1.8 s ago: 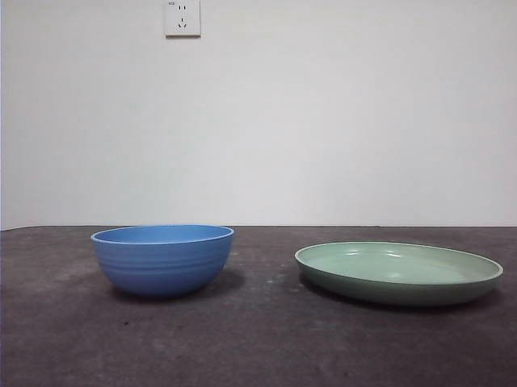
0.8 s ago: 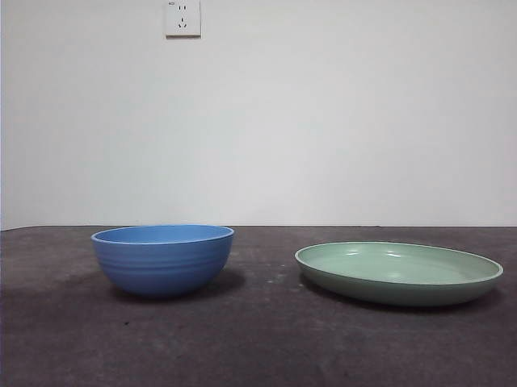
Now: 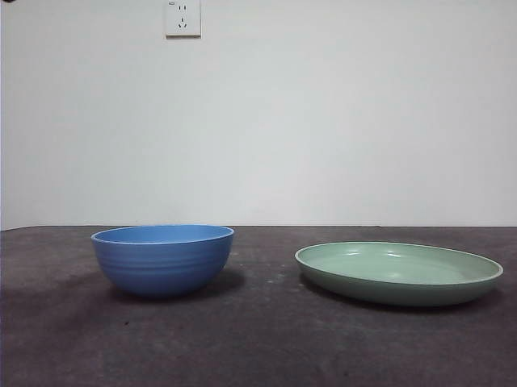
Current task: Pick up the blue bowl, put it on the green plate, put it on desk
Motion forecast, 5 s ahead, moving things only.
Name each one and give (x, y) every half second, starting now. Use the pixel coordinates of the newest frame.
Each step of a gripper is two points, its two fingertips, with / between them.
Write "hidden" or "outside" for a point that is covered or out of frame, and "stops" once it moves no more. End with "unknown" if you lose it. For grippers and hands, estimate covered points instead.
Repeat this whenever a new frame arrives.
blue bowl: (163, 260) (163, 260) (163, 260) (163, 260) (163, 260) (163, 260) (163, 259) (192, 203) (262, 117) (334, 139) (378, 213)
left gripper: outside outside outside (49, 141)/(106, 118) (75, 215)/(132, 204) (88, 252)/(132, 245) (103, 252)/(121, 250) (136, 196)/(145, 195) (203, 119)/(212, 116) (274, 142)/(282, 138) (318, 209)/(326, 206)

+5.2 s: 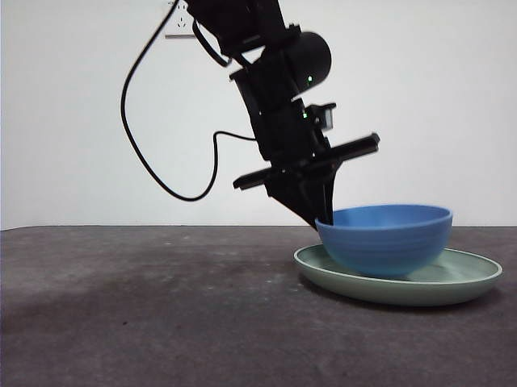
blue bowl: (385, 240) (389, 244) (393, 252) stops
left gripper: (324, 232)/(332, 230) (327, 237)/(335, 235) (324, 237)/(343, 231) (307, 152)/(338, 141) (272, 47)/(307, 28) (212, 18)/(244, 0) (158, 34)/(183, 0) (139, 46)/(163, 0) stops

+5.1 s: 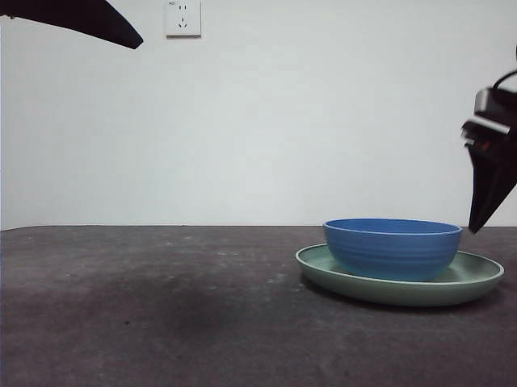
blue bowl: (393, 252) (393, 252) (390, 245) (359, 197) (289, 200) (262, 237) (265, 245) stops
green plate: (399, 273) (399, 273) (399, 269) (365, 220) (293, 223) (266, 260) (267, 267) stops
right gripper: (473, 231)/(515, 244) (469, 264)/(488, 271) (470, 257)/(479, 262) (436, 212)/(443, 218) (367, 216)/(375, 222) (337, 249)/(348, 254) (340, 237)/(367, 248) (386, 126)/(418, 138) (468, 47)/(491, 63) (503, 39)/(515, 56) (508, 44)/(515, 57)

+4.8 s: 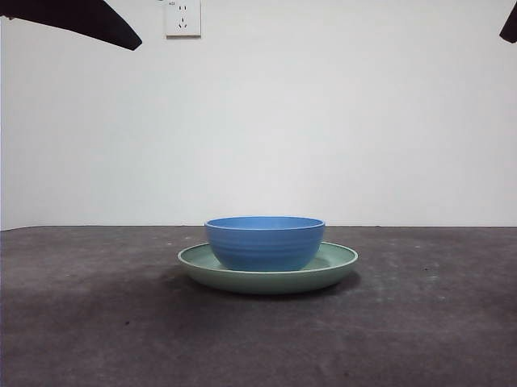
left gripper: (138, 46)/(162, 0) (149, 27)/(155, 15) (150, 25)/(156, 15) outside outside outside outside outside outside outside outside
right gripper: (504, 39)/(515, 56) (514, 52)/(515, 58) (512, 52)/(515, 57) (512, 52)/(515, 57) (512, 52)/(515, 57) (512, 52)/(515, 57) (512, 52)/(515, 57) (512, 52)/(515, 57) (512, 52)/(515, 57) (512, 52)/(515, 57) outside

